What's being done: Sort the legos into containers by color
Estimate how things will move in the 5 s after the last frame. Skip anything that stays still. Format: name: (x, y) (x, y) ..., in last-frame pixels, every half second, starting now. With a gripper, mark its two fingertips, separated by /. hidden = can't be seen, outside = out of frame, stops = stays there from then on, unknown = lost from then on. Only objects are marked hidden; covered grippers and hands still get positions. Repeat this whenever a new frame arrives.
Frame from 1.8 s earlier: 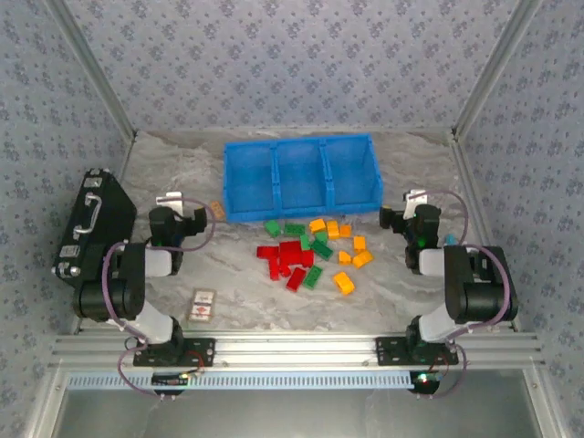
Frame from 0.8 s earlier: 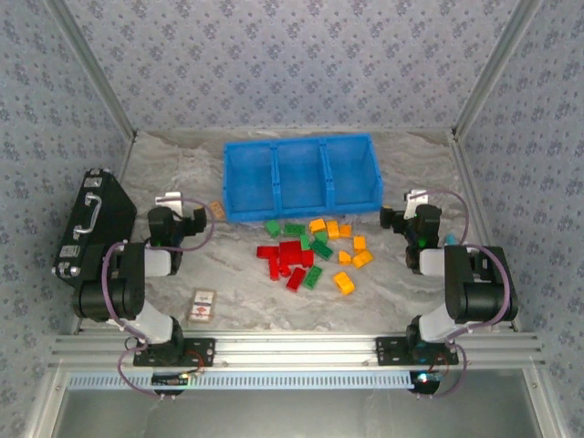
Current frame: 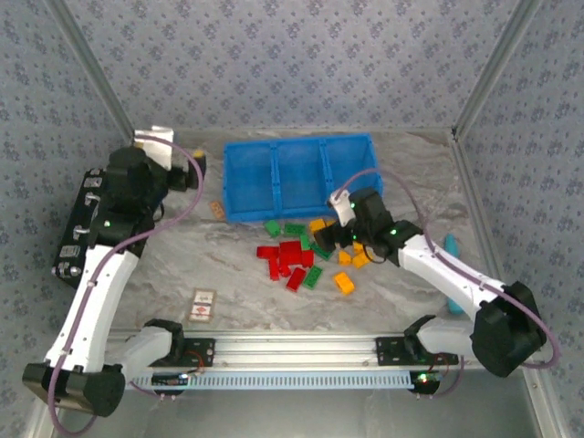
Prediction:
long green lego brick: (321, 249) (321, 249) hidden hidden hidden hidden (342, 191) stops
small yellow lego brick: (344, 257) hidden (349, 258) (349, 258) (349, 258) (349, 258) (349, 258) (349, 261) (351, 267) (353, 274) (353, 274)
robot's left gripper: (156, 147)/(197, 154) (202, 216)/(232, 231) (208, 222)/(236, 237) (211, 223)/(238, 237) (225, 223)/(251, 236) (253, 230)/(276, 245) (260, 231)/(282, 247) (260, 230)/(282, 248) (263, 234)/(285, 253) (262, 233)/(285, 252) (251, 223)/(276, 241)
robot's right gripper: (319, 232)/(343, 217) (317, 260)/(338, 248) (314, 255)/(327, 247) (320, 254)/(328, 250) (337, 210)/(346, 207) (342, 183)/(352, 182) (342, 190)/(361, 188) (350, 244)/(370, 244) (354, 245)/(368, 246) (350, 235)/(359, 235) (307, 175)/(316, 174)

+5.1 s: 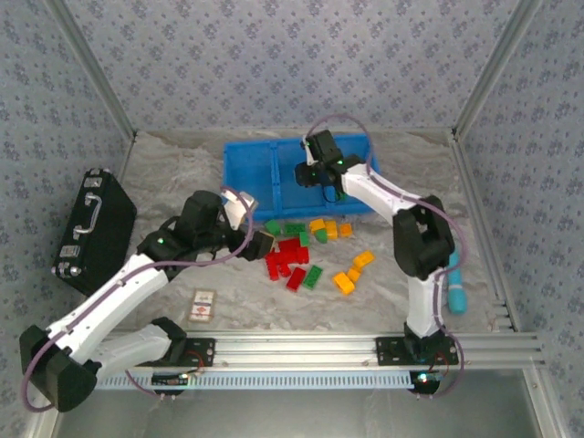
long yellow lego brick: (343, 283) (343, 283) (343, 283) hidden hidden hidden hidden hidden (298, 194) (295, 198) (295, 198)
robot's left gripper: (245, 221)/(271, 238) (227, 173)/(259, 195) (221, 175)/(254, 198) (230, 186)/(260, 213) (232, 187)/(261, 215) (228, 188)/(257, 217) (223, 190)/(252, 219) (218, 195)/(247, 224) (217, 194)/(247, 224) (221, 191)/(251, 220) (225, 191)/(254, 220)
robot's right gripper: (301, 175)/(310, 173) (289, 173)/(308, 169) (311, 189)/(334, 181) (330, 275)/(352, 263) (333, 284)/(354, 276) (337, 283)/(346, 279) (318, 239)/(326, 236) (295, 190)/(303, 186) (296, 186)/(312, 180) (338, 226)/(357, 226) (356, 256)/(379, 267)

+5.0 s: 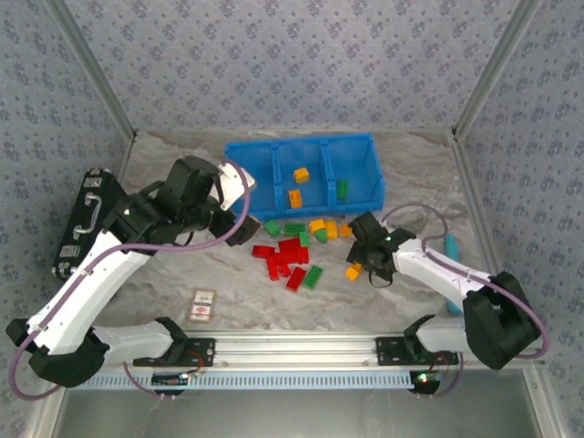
long yellow lego brick: (363, 259) (363, 259) (363, 259) hidden hidden hidden (303, 192) stops
robot's left gripper: (224, 191)/(253, 220) (217, 195)/(247, 223) (217, 195)/(246, 223) (217, 197)/(246, 224) (214, 194)/(244, 220) (213, 197)/(243, 223) stops
robot's right gripper: (357, 258)/(379, 268) (359, 256)/(379, 269) (360, 256)/(376, 268) (366, 260)/(374, 266) (337, 216)/(346, 218) (307, 184)/(315, 184) (296, 184)/(315, 182) (331, 250)/(356, 245) (339, 281)/(366, 277) (348, 278)/(366, 276) (350, 277)/(365, 275)

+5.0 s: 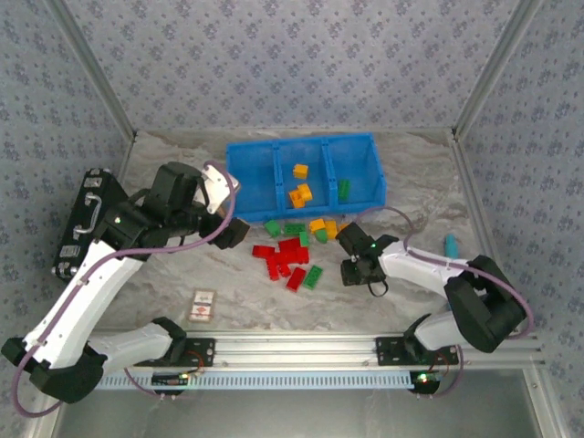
small yellow lego brick: hidden hidden (357, 267) hidden hidden hidden (310, 199) (317, 201) stops
robot's right gripper: (349, 277)/(365, 275) (351, 276)/(364, 274) (340, 257)/(361, 255) (346, 261)/(368, 260) (353, 264)/(363, 264) (326, 211)/(335, 211) (298, 183)/(314, 181) (321, 212)/(339, 208) (341, 234)/(358, 231) (340, 231)/(358, 229) (341, 222)/(358, 220)

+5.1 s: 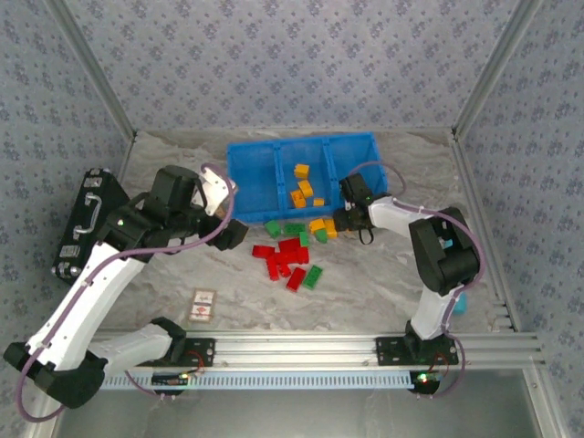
small green lego brick: (321, 235) (321, 235) (321, 235) (321, 235) (321, 235) (321, 235) hidden hidden hidden hidden (347, 197)
robot's left gripper: (213, 204)/(243, 226) (214, 204)/(244, 226) (212, 201)/(242, 224) (209, 202)/(239, 225) (205, 201)/(236, 225) (207, 204)/(237, 227) (206, 204)/(237, 228) (205, 205)/(236, 229) (205, 206)/(236, 230) (219, 219)/(248, 236) (222, 240)/(252, 248)
robot's right gripper: (341, 223)/(358, 221) (345, 225)/(356, 224) (334, 211)/(344, 209) (305, 173)/(318, 171) (313, 195)/(330, 191) (318, 233)/(340, 228) (317, 238)/(333, 234) (314, 235)/(325, 232) (318, 236)/(325, 234) (350, 207)/(358, 206) (344, 179)/(359, 179)

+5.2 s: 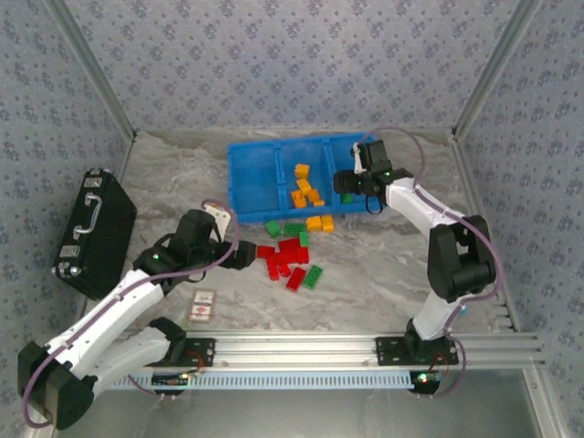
small red lego brick: (303, 255) hidden hidden (303, 255) (302, 253) (290, 231) (265, 196) (251, 200) (245, 207) stops
long red lego brick: (263, 251) (263, 251) (263, 251) (263, 251) (261, 250) (255, 247) (255, 247) (255, 247) (255, 245) (257, 241) (258, 236)
long red lego brick: (287, 257) (287, 257) (287, 257) (286, 257) (273, 263) (230, 286) (230, 286) (230, 286) hidden hidden hidden
robot's left gripper: (222, 239)/(252, 247) (229, 261)/(257, 264) (229, 259)/(257, 260) (228, 259)/(257, 259) (227, 258)/(256, 258) (212, 246)/(242, 244) (203, 255)/(234, 258) (216, 271)/(246, 279) (217, 281)/(245, 286) (224, 286)/(245, 290) (228, 286)/(246, 290)
robot's right gripper: (339, 182)/(362, 181) (314, 238)/(335, 233) (295, 259)/(315, 252) (290, 252)/(308, 246) (296, 250)/(305, 248) (284, 225)/(292, 222) (253, 182)/(261, 179) (248, 184)/(265, 177) (277, 200)/(295, 191) (305, 226)/(325, 219) (313, 226)/(334, 220)

